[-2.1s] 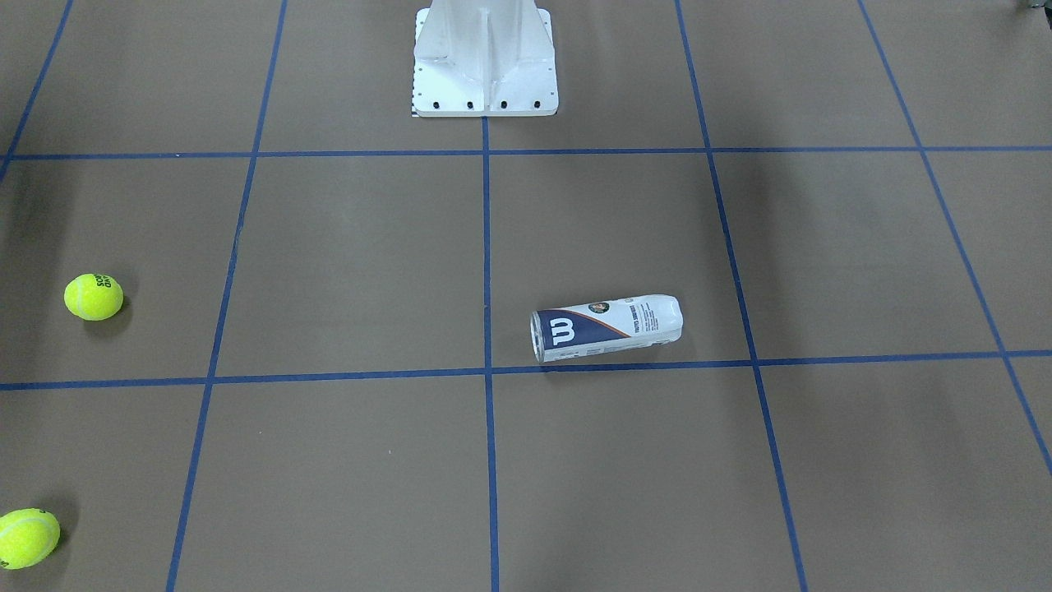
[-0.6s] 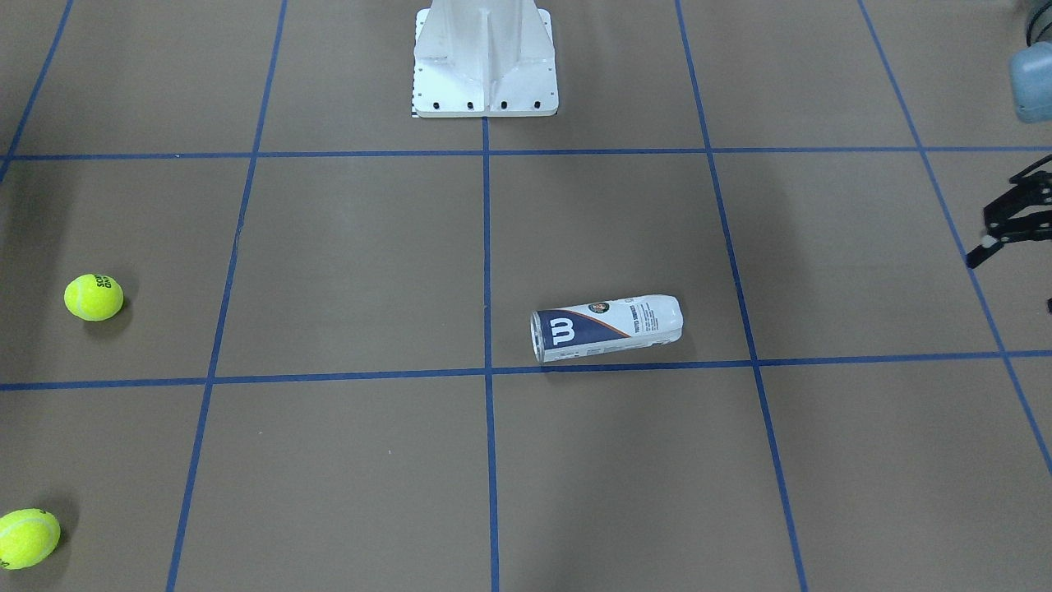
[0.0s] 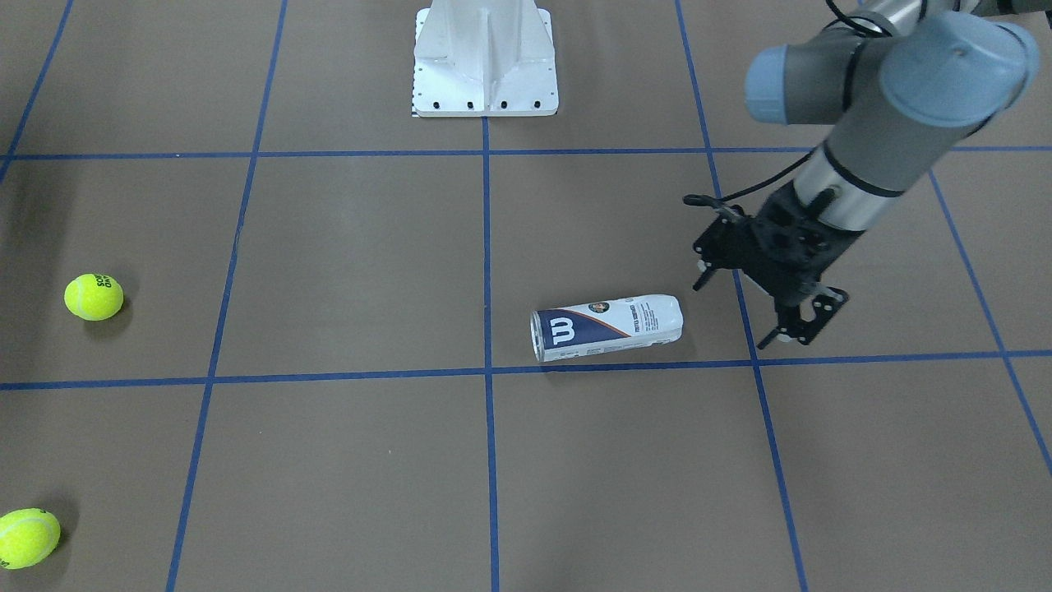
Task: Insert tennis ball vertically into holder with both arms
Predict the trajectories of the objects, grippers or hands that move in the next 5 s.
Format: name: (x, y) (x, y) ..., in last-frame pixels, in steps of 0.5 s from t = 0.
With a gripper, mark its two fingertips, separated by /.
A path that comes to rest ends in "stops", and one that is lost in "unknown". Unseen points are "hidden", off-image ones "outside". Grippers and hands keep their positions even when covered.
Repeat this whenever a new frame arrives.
white and navy tennis ball can: (607, 327) (607, 327) (607, 327) (607, 327) (607, 327) (607, 327) (607, 327) (607, 326) (607, 326) (561, 304) (516, 283)
robot's left gripper: (764, 341)/(705, 288) (587, 313)/(551, 261) (549, 323)/(529, 273) (547, 334)/(533, 287) (549, 346)/(535, 299) (550, 354)/(536, 308) (543, 356)/(529, 309) (544, 358)/(531, 313) (543, 357)/(531, 315) (522, 355)/(506, 320) (470, 312)/(429, 278)

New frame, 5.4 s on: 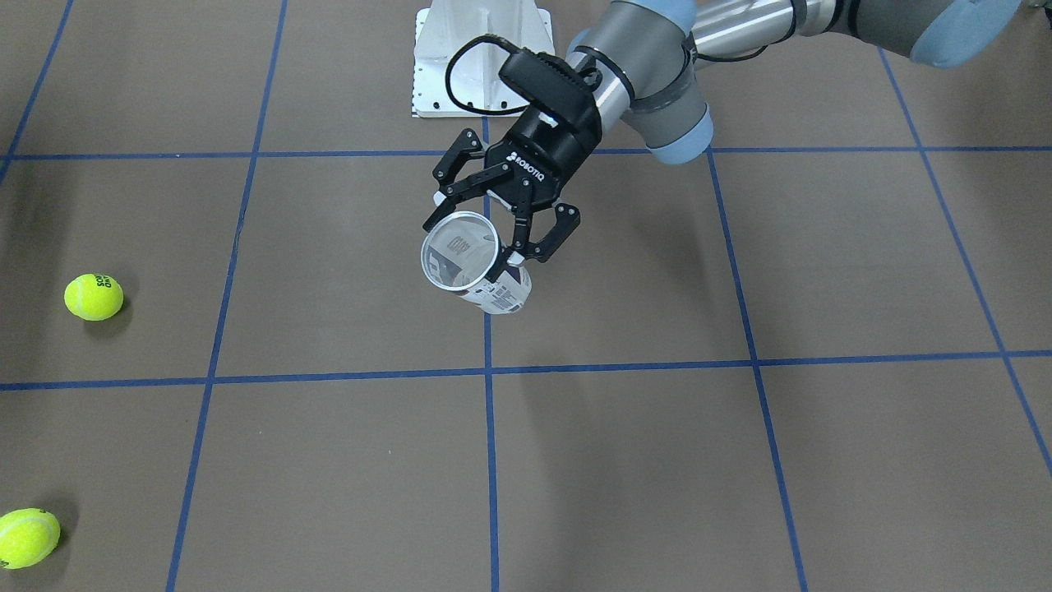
white and navy tennis ball can: (477, 265) (483, 274) (489, 283) (496, 293) (503, 303) (504, 305) (503, 303) (508, 306) (513, 310) stops
robot's left gripper: (481, 276)/(429, 233) (532, 260)/(474, 218) (516, 253)/(464, 218) (514, 280)/(462, 248) (521, 296)/(469, 266) (519, 298)/(469, 268) (520, 297)/(469, 267) (527, 300)/(476, 271) (535, 302)/(478, 270) (540, 296)/(476, 260) (562, 277)/(487, 240)

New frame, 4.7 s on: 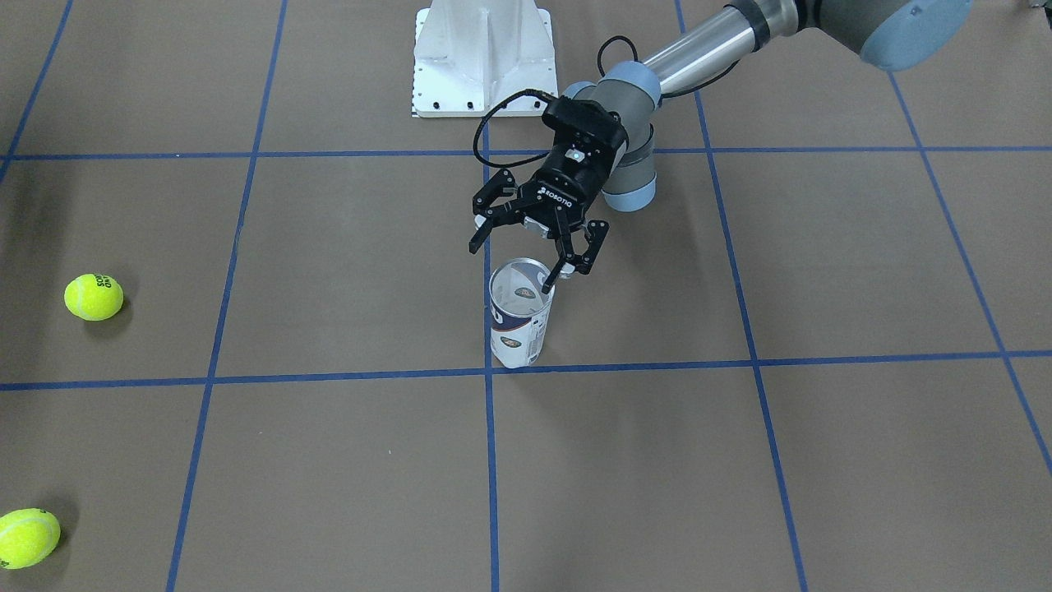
robot's left gripper: (540, 287)/(474, 250) (592, 274)/(514, 240) (640, 262)/(570, 228) (660, 257)/(600, 228) (618, 281)/(565, 258) stops
robot's right gripper: outside outside outside outside outside (21, 278)/outside (85, 288)/(18, 295) (105, 307)/(42, 318) (115, 308)/(52, 320) (123, 303)/(62, 315) (128, 299)/(71, 310)

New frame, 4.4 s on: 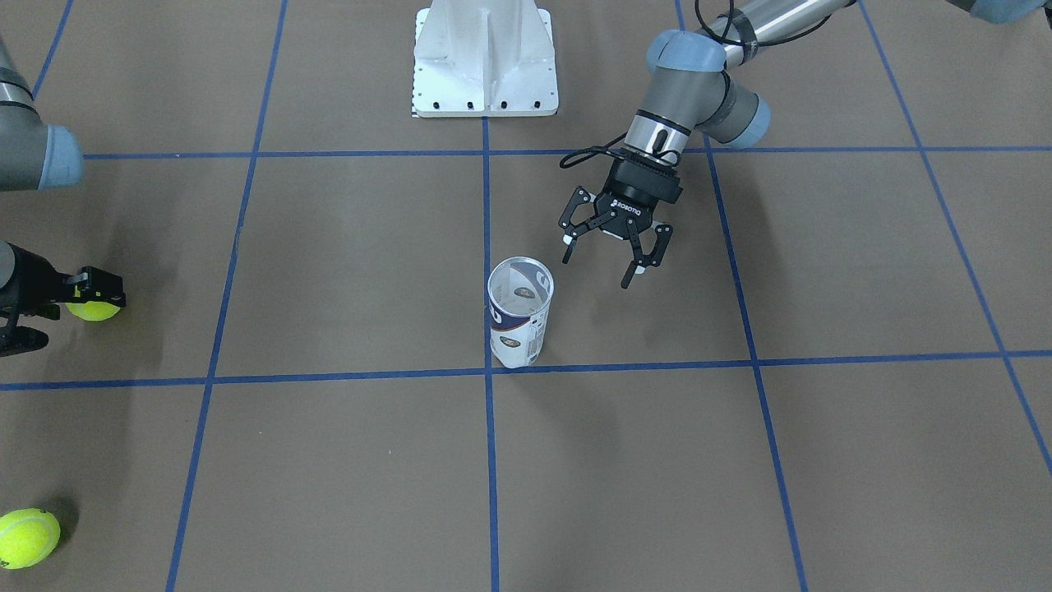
yellow tennis ball: (94, 296) (96, 294) (98, 292) (130, 297) (173, 306) (216, 313) (258, 307) (277, 304) (296, 301) (320, 295) (374, 279)
robot's left gripper: (619, 286)/(566, 263) (619, 286)/(565, 263) (614, 285)/(560, 262) (601, 291)/(548, 269) (579, 297)/(530, 279) (561, 300)/(508, 280) (546, 307)/(490, 286) (554, 326)/(496, 306) (551, 337)/(493, 317) (541, 338)/(483, 318) (542, 340)/(484, 321)
robot's right gripper: (121, 304)/(59, 316) (127, 299)/(69, 310) (126, 296)/(83, 305) (126, 305)/(84, 314) (178, 322)/(135, 328) (242, 321)/(198, 325) (285, 314)/(240, 319) (314, 309)/(269, 315) (328, 304)/(282, 312) (344, 302)/(297, 311) (394, 291)/(344, 303)

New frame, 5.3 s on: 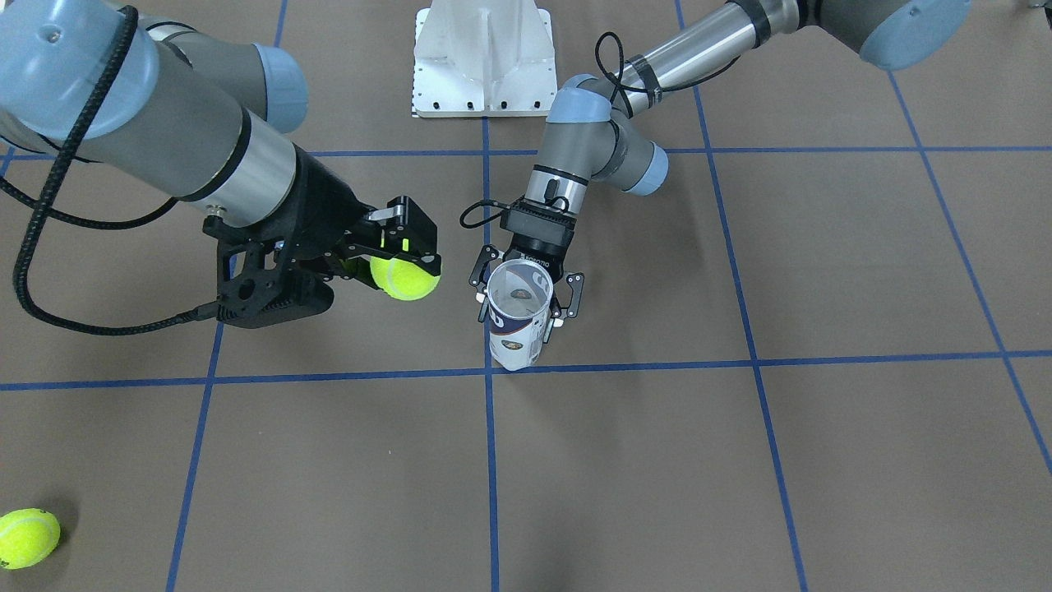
yellow tennis ball: (404, 270) (446, 265) (488, 260) (495, 285) (501, 310) hidden hidden hidden hidden hidden hidden
robot's right gripper: (433, 274)/(382, 287) (476, 263)/(423, 276) (520, 262)/(466, 276) (530, 277)/(477, 289) (536, 284)/(475, 296) (544, 280)/(469, 294) (510, 307)/(434, 320) (363, 393)/(282, 407) (146, 480)/(54, 504) (29, 507)/outside (36, 514)/outside

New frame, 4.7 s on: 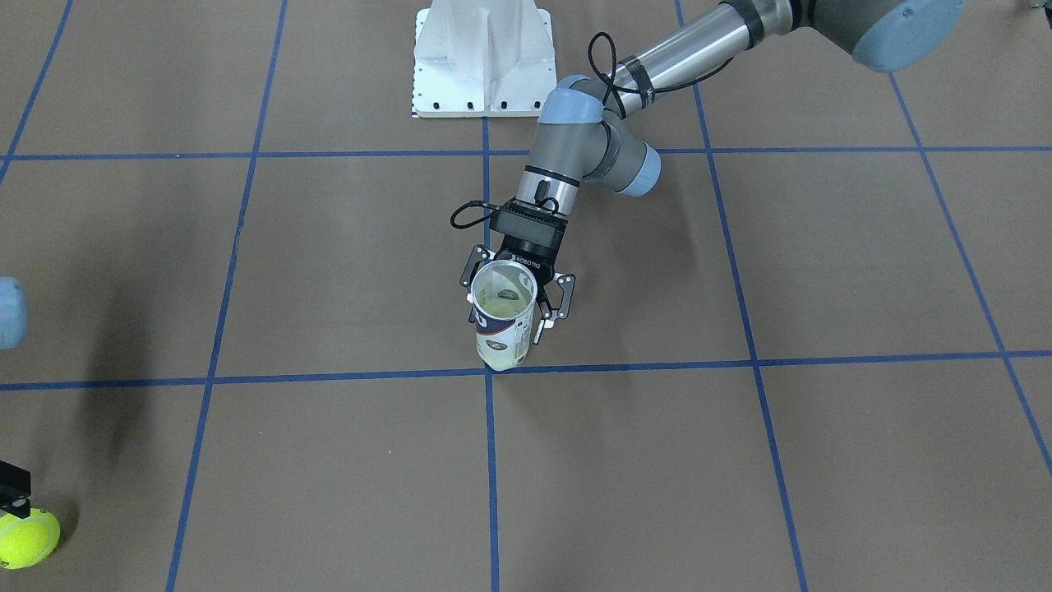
yellow tennis ball: (26, 538) (27, 538) (27, 539) (38, 539) (110, 537) (223, 497) (389, 405) (497, 331) (507, 304) (502, 295) (499, 285)
robot's right gripper: (23, 514)/outside (48, 512)/outside (57, 511)/outside (52, 524)/outside (80, 544)/(20, 567) (279, 482)/(225, 492) (464, 386)/(410, 392) (523, 320)/(472, 327) (538, 280)/(487, 289) (527, 280)/(477, 288) (520, 281)/(471, 288)

